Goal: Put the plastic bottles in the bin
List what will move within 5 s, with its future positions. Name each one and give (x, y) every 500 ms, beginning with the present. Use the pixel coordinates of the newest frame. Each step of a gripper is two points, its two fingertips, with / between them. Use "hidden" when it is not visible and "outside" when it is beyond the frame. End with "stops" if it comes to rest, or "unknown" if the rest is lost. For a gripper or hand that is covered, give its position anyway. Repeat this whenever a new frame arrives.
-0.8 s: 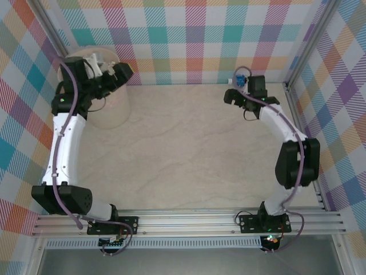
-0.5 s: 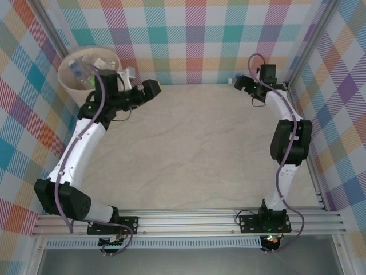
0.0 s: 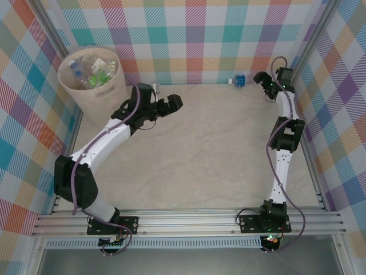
clear plastic bottle with blue label and white cap: (241, 81) (241, 81) (218, 82) (194, 84) (186, 91) (183, 94) (179, 93) (177, 88) (168, 75) (133, 61) (78, 55)
robot's left gripper: (164, 109)/(179, 102) (167, 117)/(183, 109) (172, 113)/(187, 105) (173, 100)/(185, 88) (173, 97)/(183, 84) (172, 99)/(186, 91) (170, 102)/(182, 100) (171, 104)/(181, 103) (164, 88)/(175, 88) (139, 79)/(153, 78) (80, 75)/(96, 69)
robot's right gripper: (255, 78)/(265, 89) (250, 75)/(257, 85) (226, 77)/(234, 82) (199, 85)/(207, 85) (196, 79)/(206, 78) (195, 82)/(204, 92) (194, 89)/(203, 100) (197, 91)/(208, 102) (206, 93)/(219, 102) (213, 92)/(226, 101) (221, 99)/(236, 106)

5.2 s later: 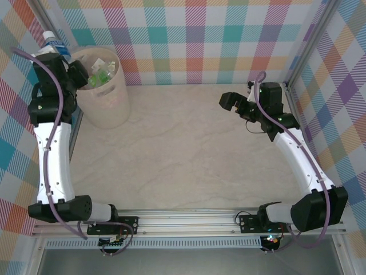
clear plastic bottle with blue label and white cap: (59, 53) (58, 60) (67, 67) (83, 75) (90, 72) stops
robot's left gripper: (60, 75)/(75, 67) (60, 82)/(71, 73) (67, 81)/(77, 72) (57, 67)/(76, 54) (72, 76)/(83, 68) (67, 74)/(80, 64) (72, 84)/(86, 71) (91, 109)/(109, 94) (84, 143)/(102, 128) (97, 145)/(116, 136) (107, 138)/(127, 133)
robot's right gripper: (221, 100)/(236, 107) (221, 102)/(236, 109) (220, 103)/(236, 110) (220, 104)/(237, 111) (221, 107)/(237, 112) (224, 106)/(241, 111) (234, 109)/(253, 114) (246, 115)/(267, 122) (258, 130)/(278, 138) (246, 132)/(264, 134) (240, 134)/(258, 133)

